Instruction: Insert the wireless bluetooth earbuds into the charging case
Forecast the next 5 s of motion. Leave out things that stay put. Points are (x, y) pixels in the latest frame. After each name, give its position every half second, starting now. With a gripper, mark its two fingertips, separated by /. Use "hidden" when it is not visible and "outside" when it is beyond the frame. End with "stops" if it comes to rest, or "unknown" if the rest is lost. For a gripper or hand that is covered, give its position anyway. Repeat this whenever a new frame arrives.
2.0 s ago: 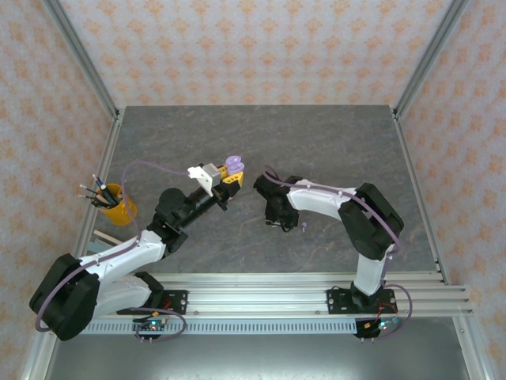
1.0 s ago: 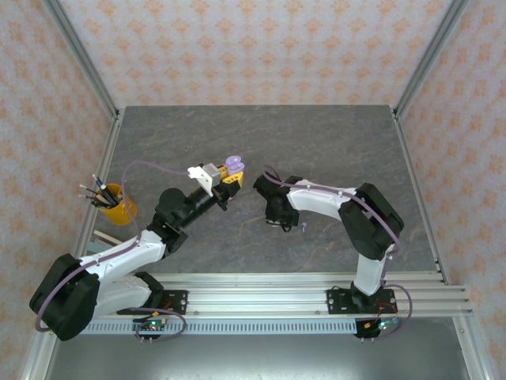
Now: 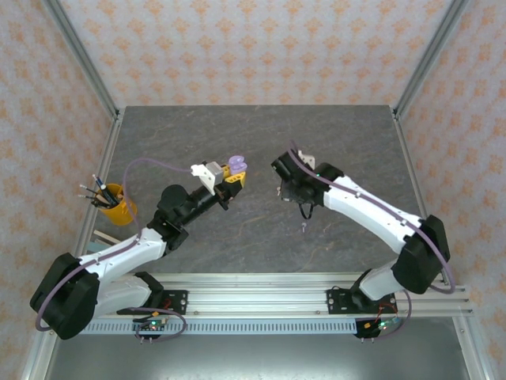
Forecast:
purple charging case: (237, 165) (246, 165) (254, 161) (256, 160) hidden (259, 154) (260, 154) (261, 154) (250, 165) stops
purple earbud: hidden hidden hidden hidden hidden hidden hidden (321, 197) hidden (367, 171) (367, 172)
robot's left gripper: (240, 169)/(244, 173) (248, 168)/(251, 172) (255, 166)/(259, 170) (259, 163)/(262, 168) (260, 161)/(264, 165) (263, 156)/(266, 161) (265, 157)/(268, 162) (263, 157)/(266, 162) (251, 167)/(254, 171) stops
robot's right gripper: (293, 190)/(297, 191) (289, 151)/(293, 151) (270, 151)/(274, 150) (266, 152)/(270, 150) (263, 145)/(266, 143) (267, 146)/(270, 145) (267, 146)/(270, 144) (275, 145)/(277, 144) (332, 176)/(345, 183) (365, 154)/(376, 167) (365, 157)/(374, 168)

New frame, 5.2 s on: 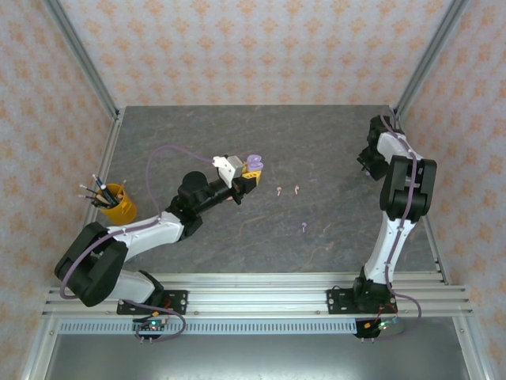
purple charging case: (255, 163) (255, 161) (257, 159) (257, 159) (248, 162) (244, 161) (243, 163) (240, 165) (237, 162) stops
purple earbud: (367, 173) (367, 173) (368, 173) hidden hidden hidden hidden (280, 225) (279, 226) (272, 224) (269, 222)
robot's left gripper: (256, 167)/(259, 171) (257, 165)/(261, 169) (258, 163)/(262, 167) (258, 164)/(262, 168) (250, 166)/(254, 170) (246, 165)/(250, 169) (244, 170)/(248, 174) (243, 169)/(247, 173) (239, 165)/(243, 169) stops
robot's right gripper: (366, 166)/(375, 176) (365, 169)/(372, 177) (368, 173)/(371, 177) (360, 180)/(362, 182) (319, 186)/(321, 188) (283, 218)/(285, 219) (278, 223)/(286, 226) (273, 211)/(290, 218) (272, 221)/(288, 227) (255, 219)/(271, 223) (257, 204)/(272, 206)

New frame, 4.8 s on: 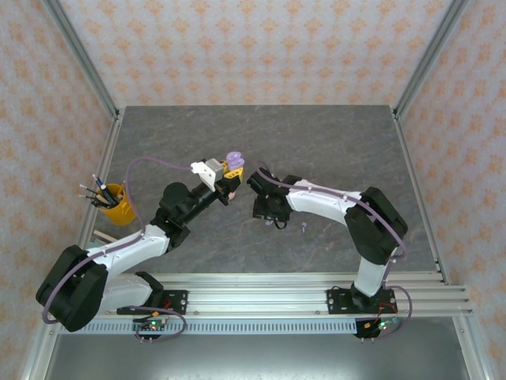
purple earbud: (269, 222) (269, 222) (269, 222) hidden (268, 227) (269, 228) (269, 228) (269, 228) (270, 229) (274, 231) hidden
robot's right gripper: (260, 213)/(276, 215) (257, 210)/(272, 211) (259, 218)/(274, 219) (264, 229)/(279, 230) (262, 219)/(275, 219) (265, 225)/(275, 223) (264, 224)/(272, 223) (264, 224)/(271, 223) (265, 224)/(270, 223) (272, 226)/(276, 226) (280, 212)/(284, 212)

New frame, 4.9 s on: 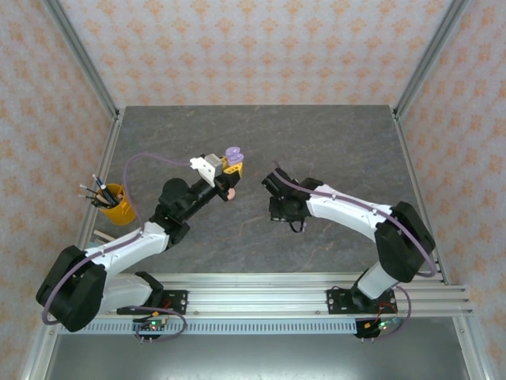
robot's right gripper: (279, 214)/(283, 214) (282, 219)/(285, 219) (280, 222)/(286, 223) (279, 224)/(287, 225) (279, 226)/(287, 226) (279, 226)/(287, 225) (280, 225)/(285, 225) (281, 225)/(284, 224) (284, 219)/(287, 219) (285, 207)/(288, 207) (288, 170)/(293, 170)

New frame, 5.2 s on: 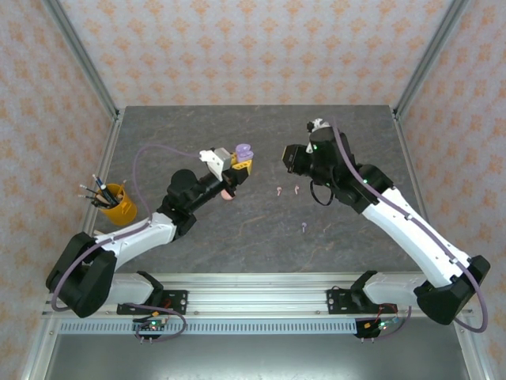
purple charging case: (244, 153) (258, 145) (265, 139) stops
robot's left gripper: (246, 157)/(250, 161) (261, 149)/(265, 154) (268, 144)/(272, 149) stops
robot's right gripper: (288, 152)/(292, 153) (278, 135)/(282, 136) (266, 133)/(270, 133) (268, 135)/(271, 135) (267, 139)/(270, 140) (268, 139)/(271, 139) (267, 138)/(271, 138) (267, 137)/(271, 137) (268, 137)/(271, 137) (269, 139)/(273, 140) (268, 139)/(277, 140)

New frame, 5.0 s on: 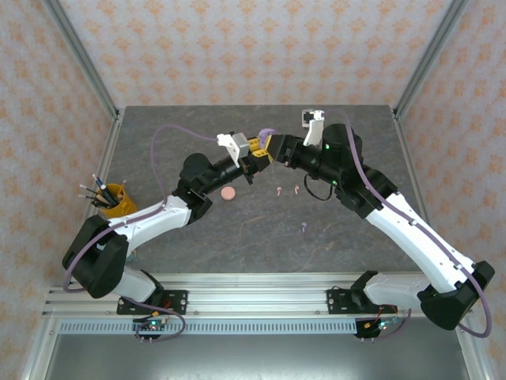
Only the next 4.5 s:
robot's right gripper: (268, 139)/(277, 141) (269, 132)/(284, 135) (261, 132)/(276, 136) (256, 130)/(270, 134) (252, 126)/(265, 131) (265, 122)/(282, 127) (264, 126)/(279, 132) (256, 129)/(272, 135) (255, 131)/(270, 136) (249, 150)/(264, 153)

